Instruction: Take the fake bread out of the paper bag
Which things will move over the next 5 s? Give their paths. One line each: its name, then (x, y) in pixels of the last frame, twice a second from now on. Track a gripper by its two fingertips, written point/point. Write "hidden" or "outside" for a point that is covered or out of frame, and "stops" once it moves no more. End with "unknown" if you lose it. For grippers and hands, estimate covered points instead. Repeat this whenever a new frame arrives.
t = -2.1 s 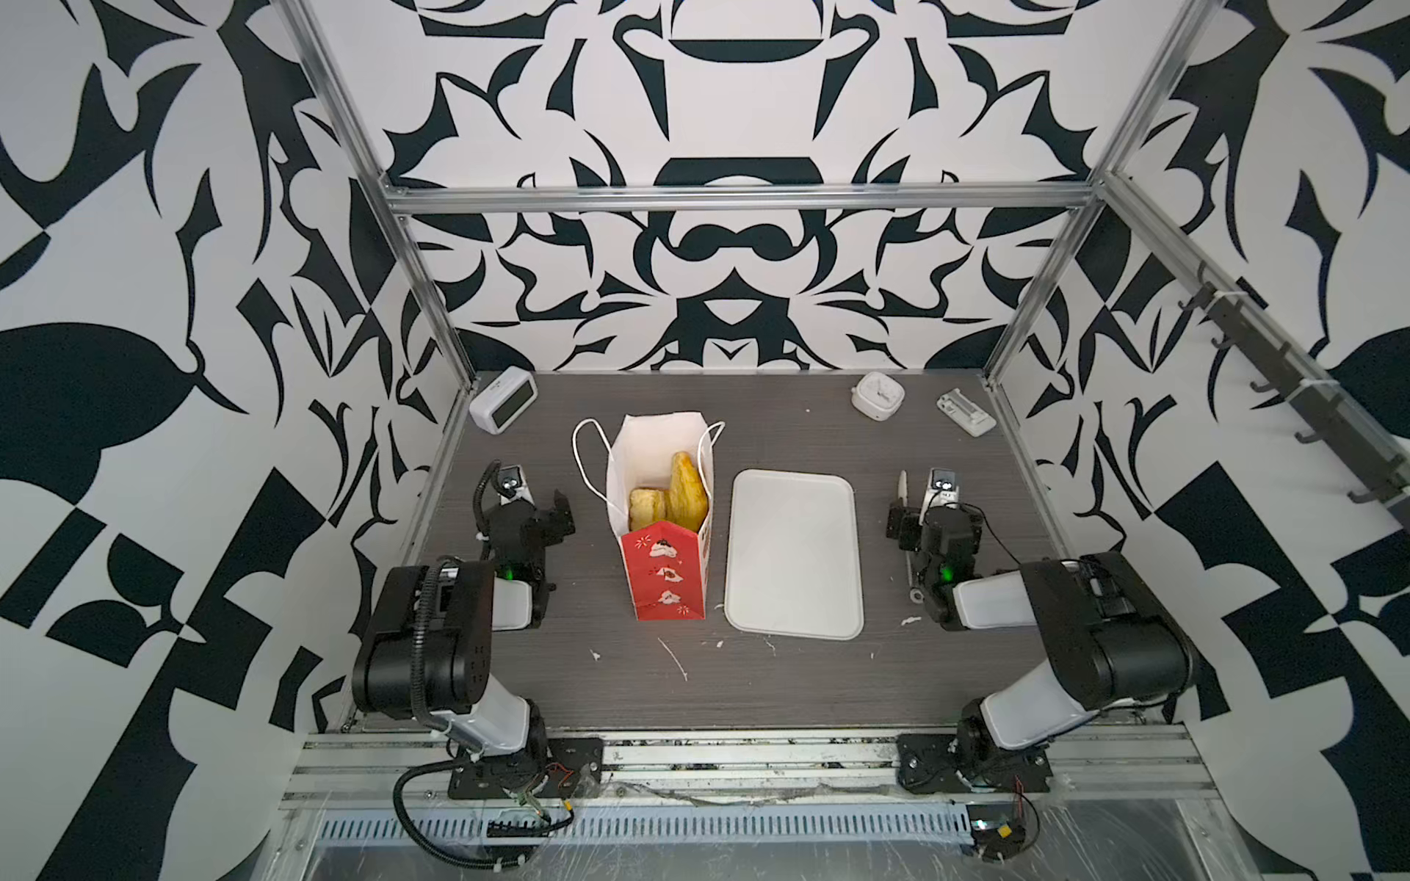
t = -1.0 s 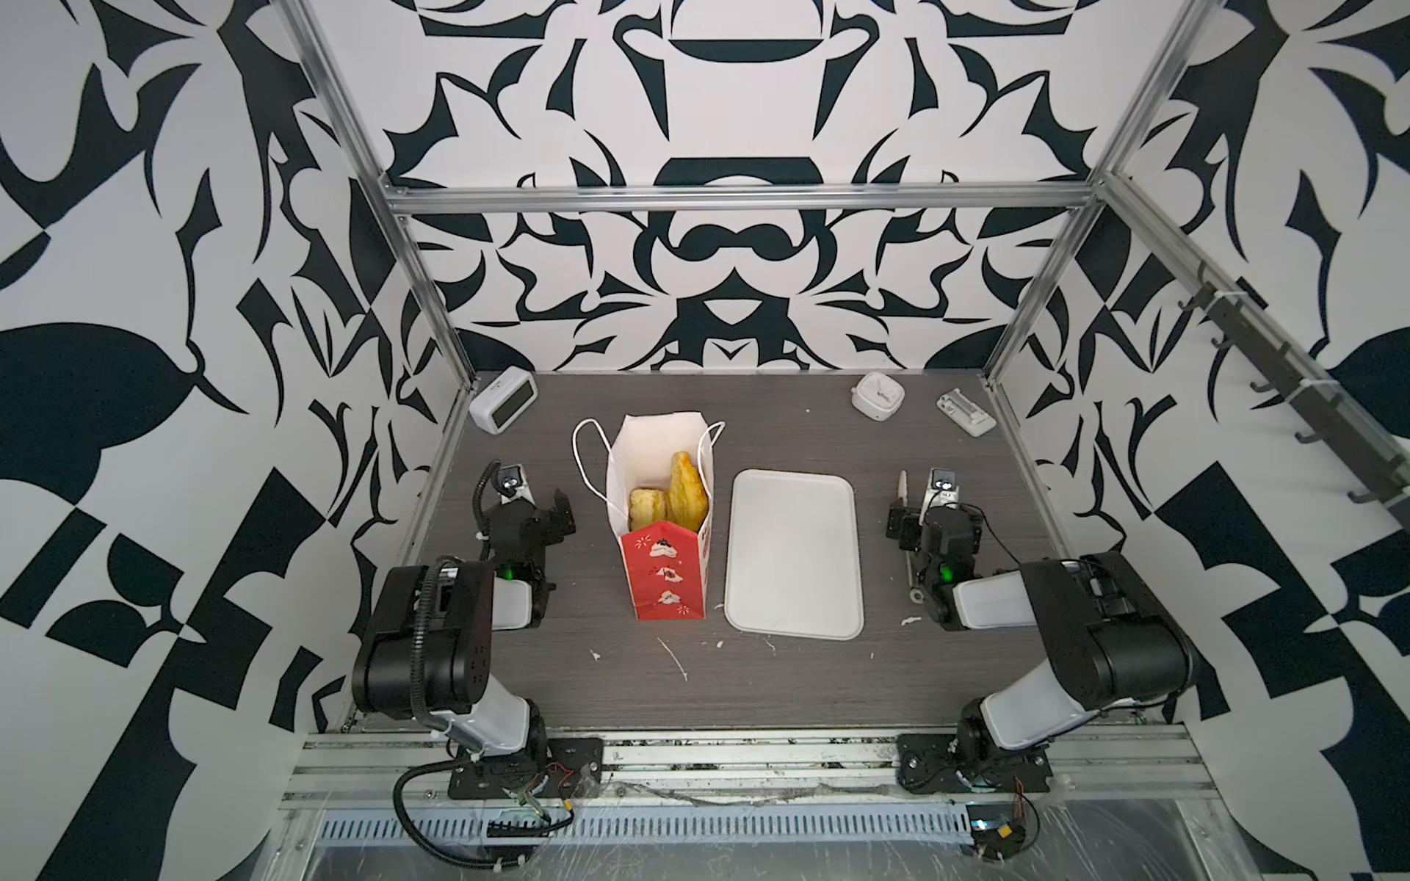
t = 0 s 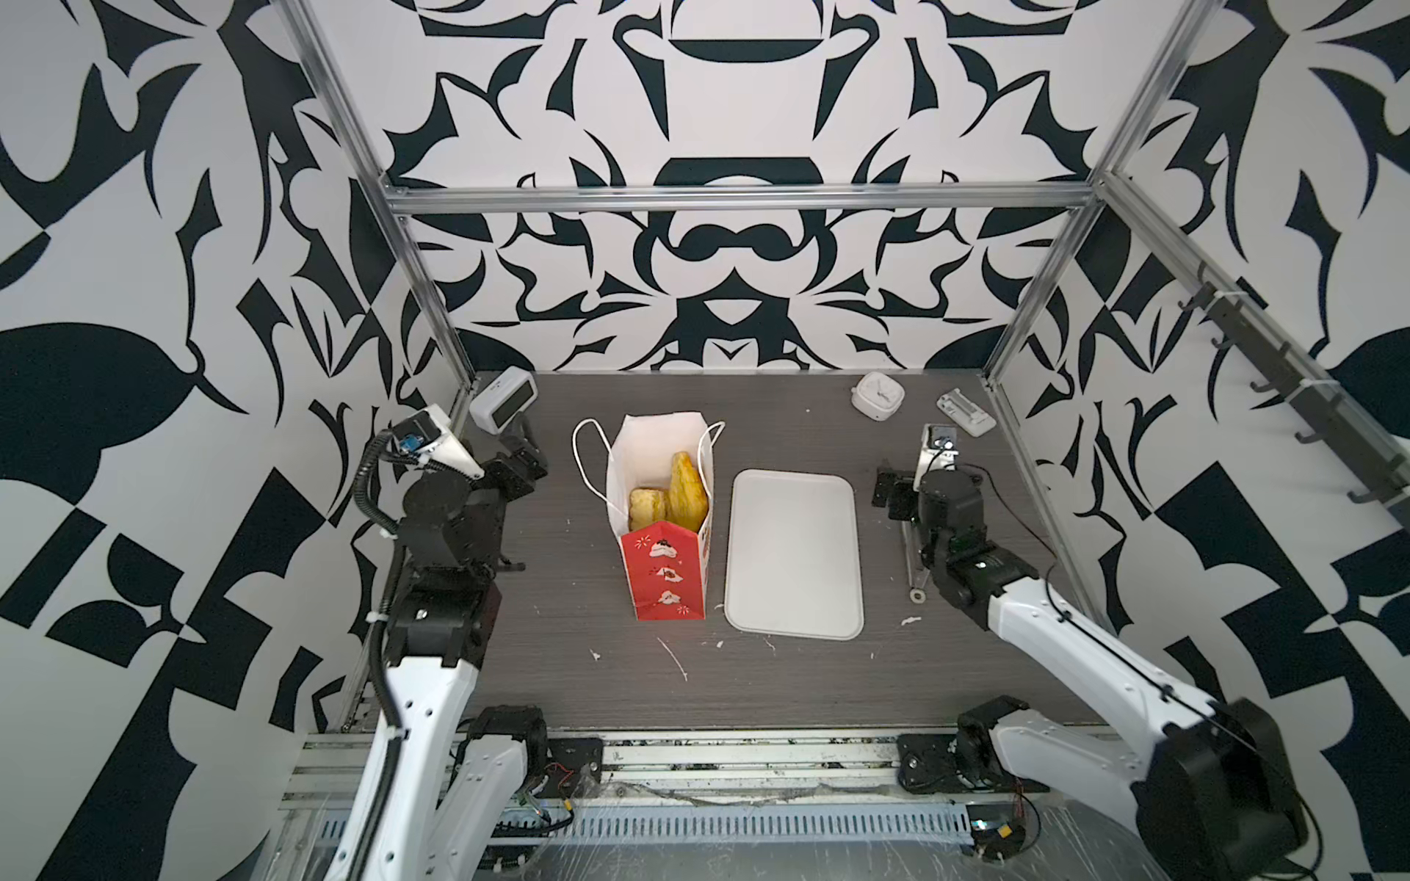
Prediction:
red and white paper bag: (663, 518) (663, 518) (663, 518) (662, 516) (658, 501) (643, 424) (660, 421) (703, 458) (683, 475) (685, 483) (689, 488)
long yellow croissant: (687, 493) (687, 493) (687, 493) (687, 493) (681, 482) (657, 411) (677, 410) (712, 447) hidden (699, 468) (702, 472)
small golden bread roll: (648, 509) (648, 509) (648, 509) (648, 507) (644, 493) (621, 423) hidden hidden hidden hidden hidden
metal tongs with cream tips: (910, 537) (910, 537) (910, 537) (910, 537) (910, 537) (910, 537) (910, 537) (910, 537) (910, 537) (910, 534) (874, 547)
robot's left gripper: (469, 441)/(524, 417) (559, 504)/(596, 492) (599, 498)/(636, 489) (605, 485)/(622, 481) (618, 461)/(619, 461) (620, 366)/(622, 366) (647, 370)/(648, 370) (703, 417)/(704, 417) (705, 449)/(707, 450) stops
robot's right gripper: (885, 463)/(948, 468) (884, 495)/(946, 499) (880, 505)/(941, 510) (877, 521)/(936, 525) (870, 529)/(928, 531) (885, 524)/(946, 528) (906, 528)/(965, 545) (899, 552)/(955, 573) (893, 548)/(942, 566) (909, 542)/(924, 547) (856, 546)/(865, 546)

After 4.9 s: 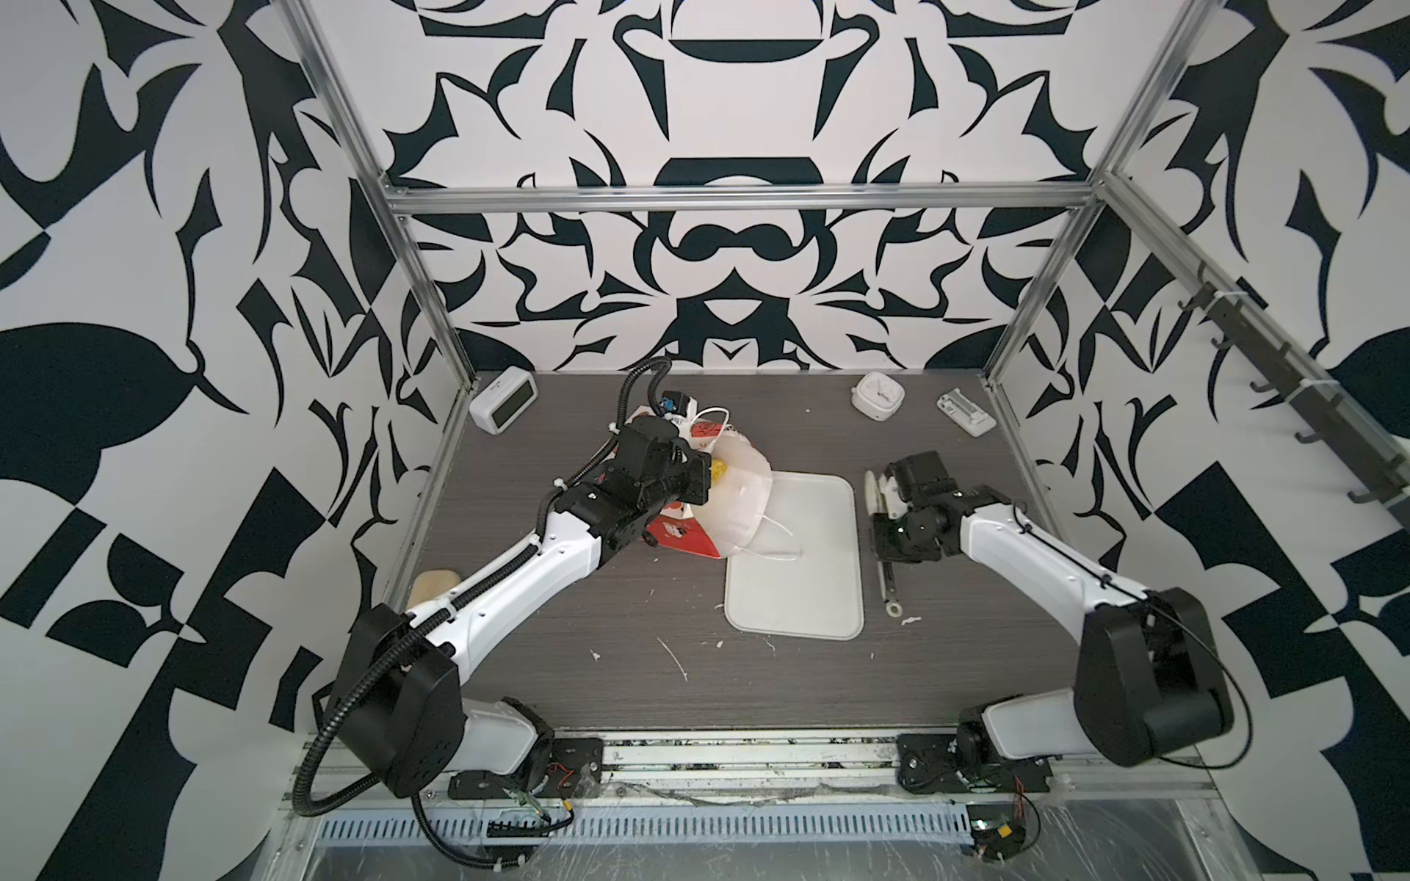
long yellow croissant: (701, 471) (708, 477) (712, 483) (714, 486) stops
metal tongs with cream tips: (886, 542) (817, 572) (807, 567) (800, 562) (794, 556) (784, 550) (778, 541) (778, 532) (770, 529) stops
robot's left gripper: (707, 458)/(708, 458) (712, 470)/(713, 470) (715, 478)/(716, 479) (716, 482)/(717, 482) stops
robot's right gripper: (872, 549)/(881, 549) (808, 603)/(815, 597) (796, 584)/(808, 574) (792, 581)/(806, 570) (785, 575)/(801, 563) (775, 575)/(793, 564) (771, 564)/(792, 557) (769, 544)/(792, 541) (764, 541)/(787, 540) (755, 537)/(776, 536) (753, 536)/(774, 536)

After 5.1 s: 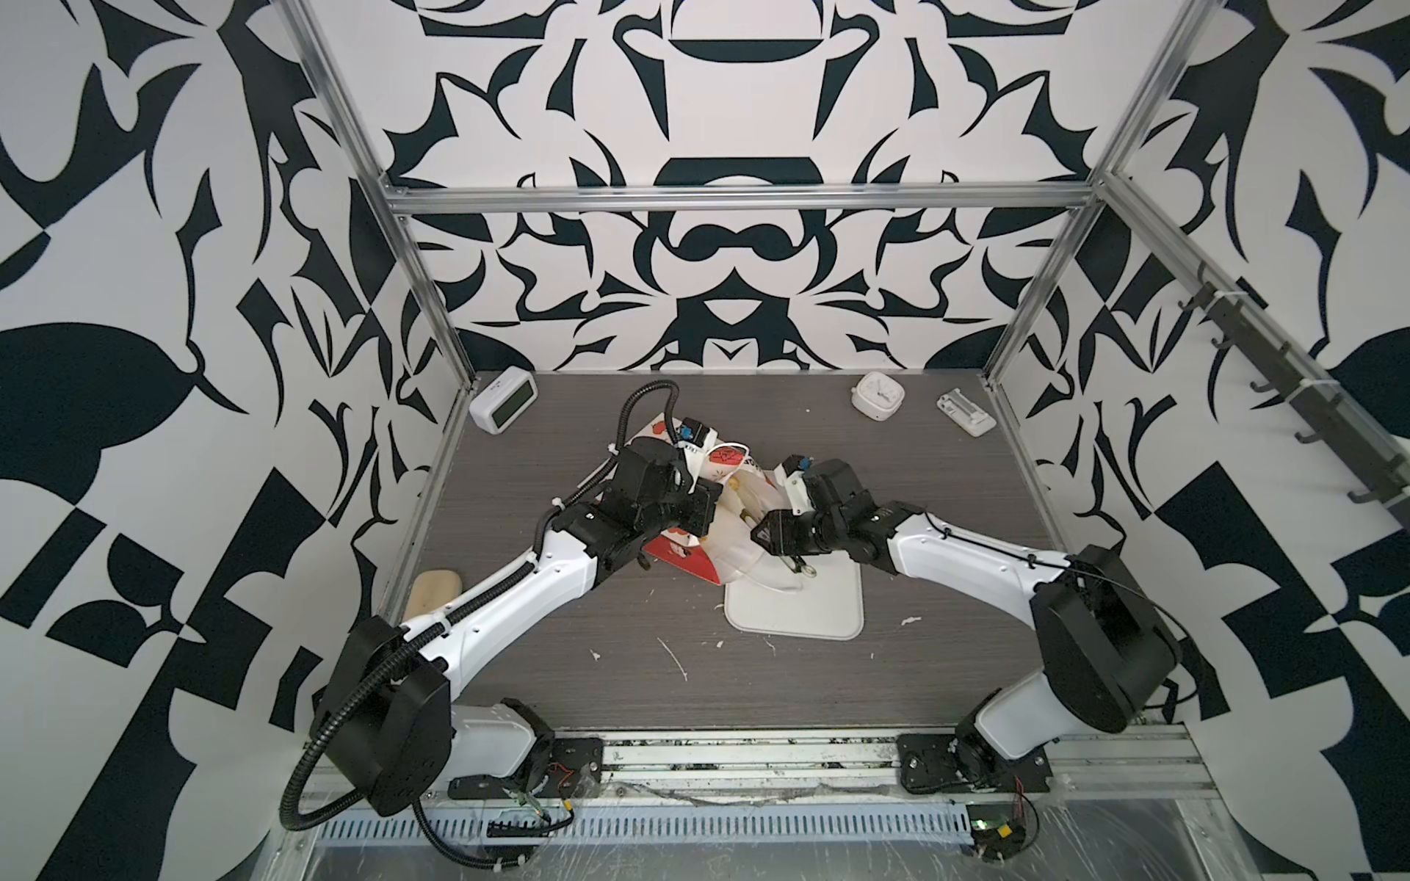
red and white paper bag: (701, 507) (689, 499) (667, 485) (652, 476) (645, 476) (641, 478) (637, 480) stops
long yellow croissant: (720, 496) (723, 495) (729, 493) (772, 485) (835, 476) (848, 478) (833, 480) (817, 496) (815, 518) (810, 546) (808, 546)
metal tongs with cream tips: (760, 526) (775, 527) (800, 529) (838, 530) (884, 522) (888, 524) (868, 531) (846, 555) (828, 575) (838, 577) (866, 584)
robot's left gripper: (721, 488)/(722, 489) (719, 486)/(720, 487) (700, 463)/(701, 463) (685, 453)/(686, 453) (670, 450)/(672, 450) (667, 450)/(668, 450) (665, 454)/(666, 454) stops
robot's right gripper: (753, 535)/(772, 535) (761, 533)/(772, 533) (794, 543)/(804, 542) (835, 545)/(847, 543) (876, 531)/(890, 527) (885, 529)/(898, 524) (863, 535)/(875, 530) (830, 570)/(848, 561) (812, 593)/(836, 582) (809, 581)/(833, 571) (849, 595)/(875, 588)

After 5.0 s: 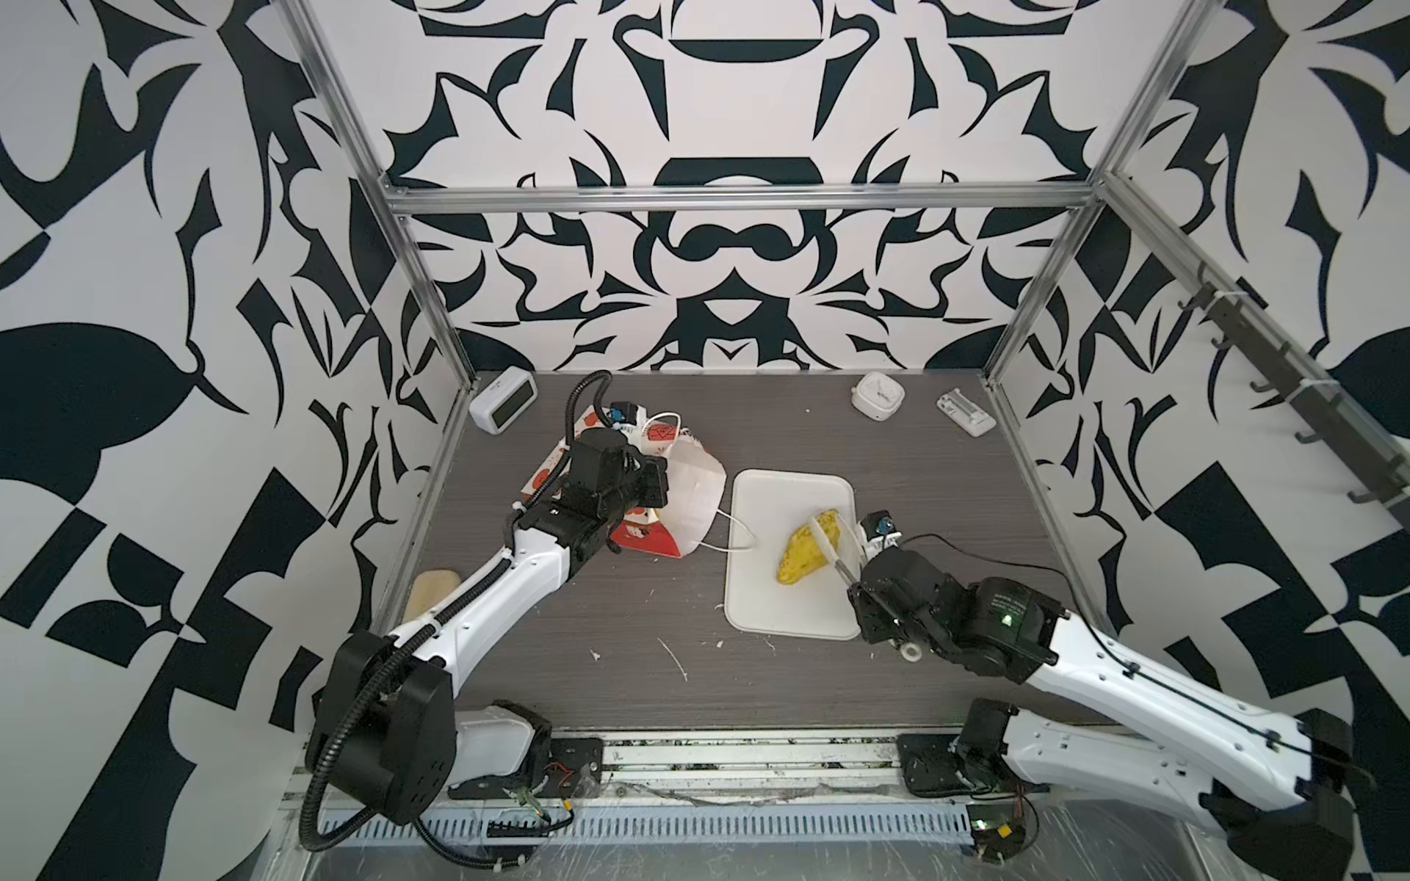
long yellow croissant: (808, 546) (806, 544) (808, 545) (806, 541) (810, 533) (825, 511) (826, 496) (819, 495) (810, 506) (805, 518) (805, 523)
metal tongs with cream tips: (866, 584) (879, 614) (859, 606) (853, 597) (857, 590) (872, 558) (861, 536) (836, 540) (821, 556) (823, 567) (838, 577)
robot's right gripper: (849, 595)/(875, 588) (861, 625)/(889, 624) (842, 610)/(867, 615) (833, 609)/(851, 613) (836, 597)/(849, 599) (861, 564)/(875, 563) (851, 548)/(862, 539) (855, 552)/(863, 541) (828, 574)/(842, 558) (809, 581)/(831, 567) (846, 618)/(867, 609)

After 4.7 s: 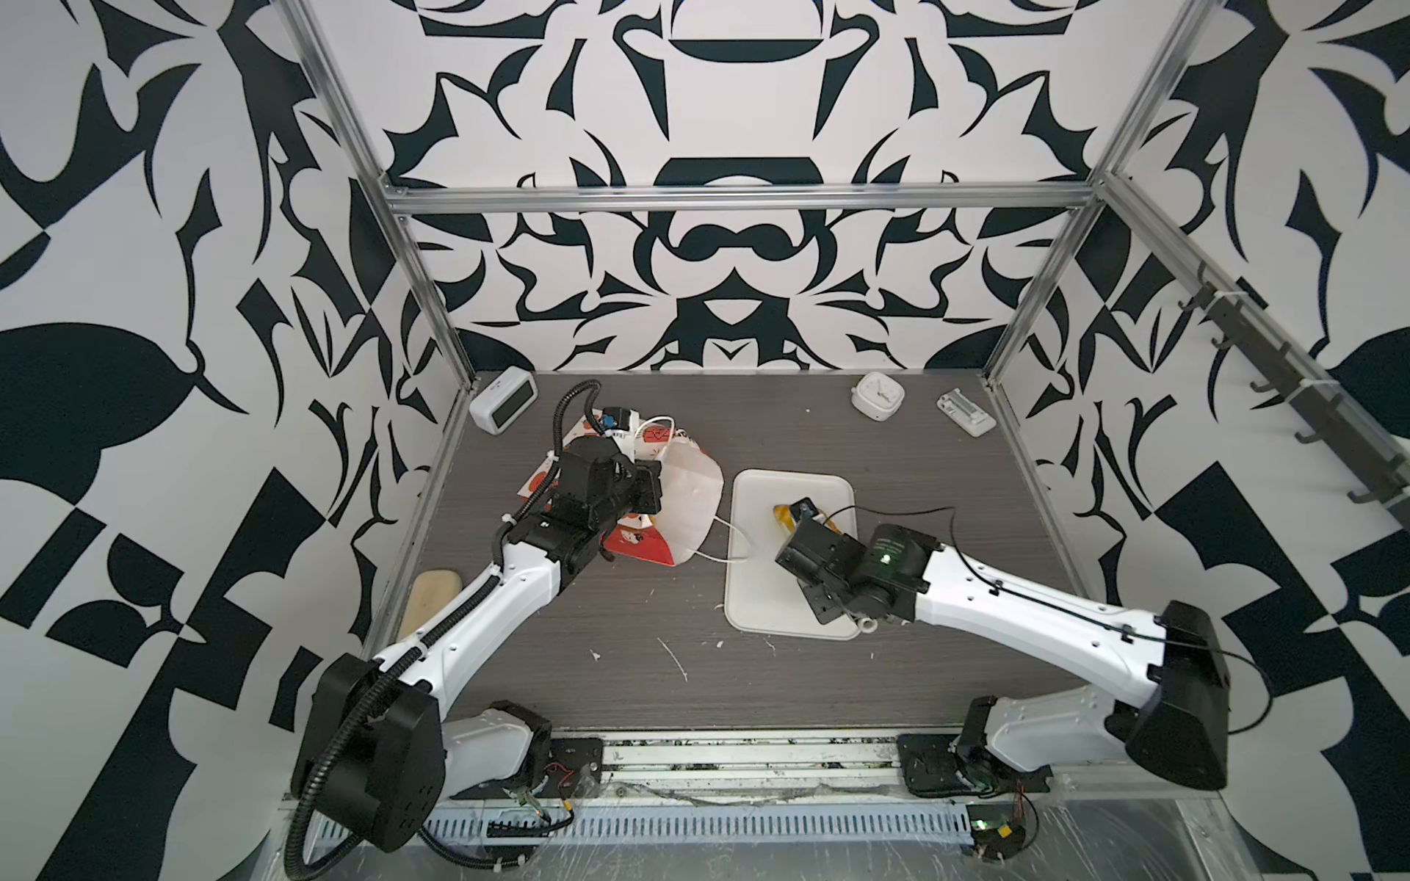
red and white paper bag: (628, 491) (628, 493) (630, 489) (631, 479) (632, 469) (631, 462) (628, 460) (625, 460) (621, 463) (616, 472) (613, 484)
metal tongs with cream tips: (826, 570) (845, 581) (835, 578) (791, 585) (747, 592) (722, 587) (725, 572) (721, 569) (705, 572) (692, 581) (728, 557)
robot's right gripper: (820, 585)/(841, 574) (846, 614)/(867, 606) (845, 590)/(864, 585) (834, 585)/(857, 580) (779, 591)/(799, 584) (708, 604)/(726, 593) (717, 590)/(734, 581) (723, 572)/(738, 564) (695, 597)/(710, 588) (673, 601)/(687, 593) (713, 574)/(728, 568)

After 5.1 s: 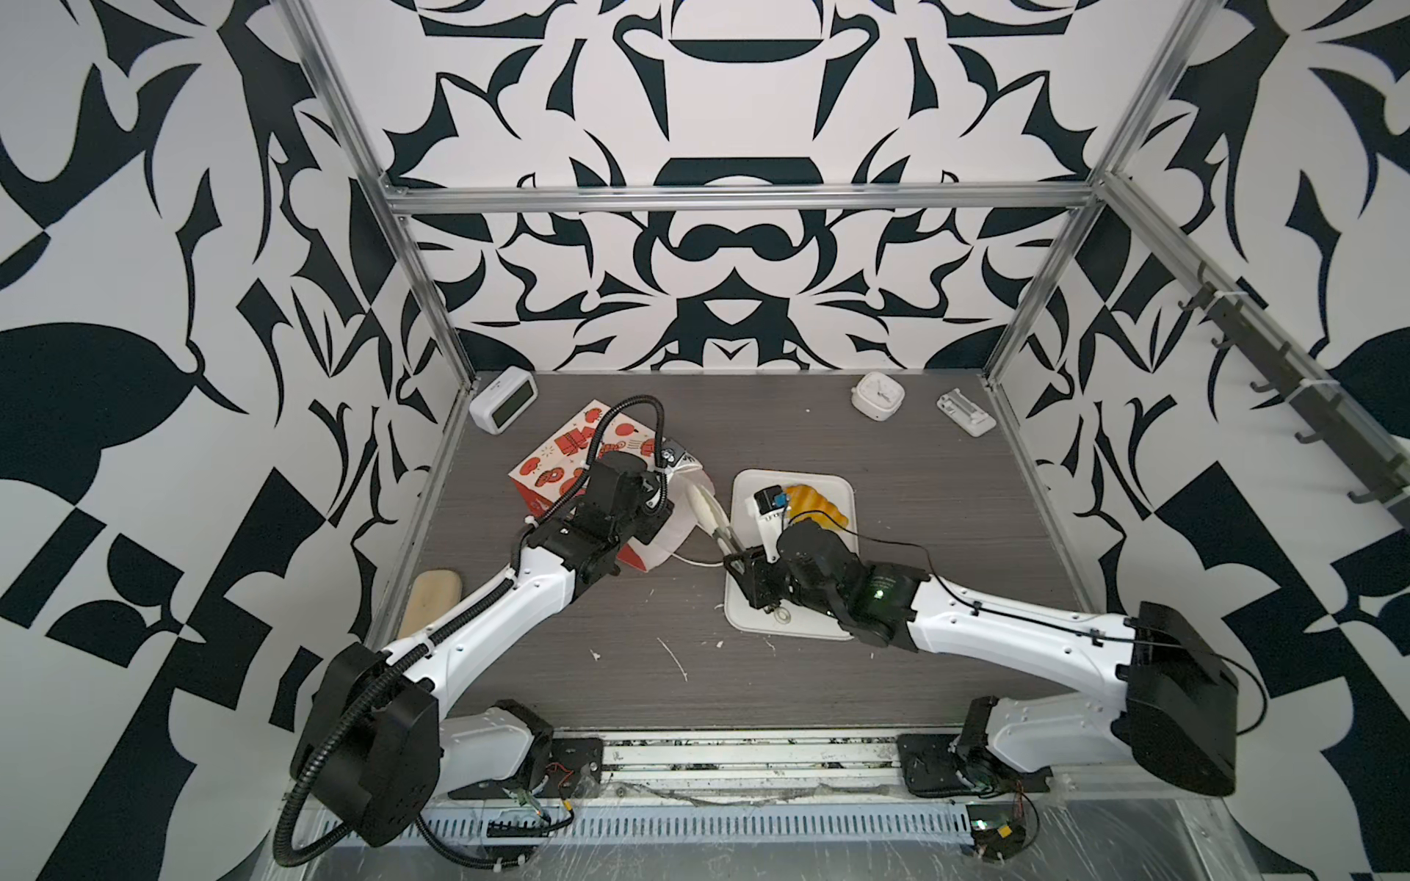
small golden bread roll: hidden hidden hidden hidden hidden hidden hidden hidden (698, 508) (756, 532) (803, 549)
metal tongs with cream tips: (738, 551) (745, 553) (733, 564) (709, 571) (700, 561) (692, 553) (697, 551) (704, 551) (755, 557) (817, 589) (862, 612)
robot's right gripper: (724, 563)/(739, 557) (734, 560)/(750, 555) (728, 579)/(743, 575) (688, 587)/(710, 580) (675, 579)/(698, 571) (679, 570)/(702, 562) (684, 569)/(704, 563) (693, 566)/(706, 562) (747, 573)/(758, 570) (813, 597)/(825, 595) (857, 631)/(870, 631)

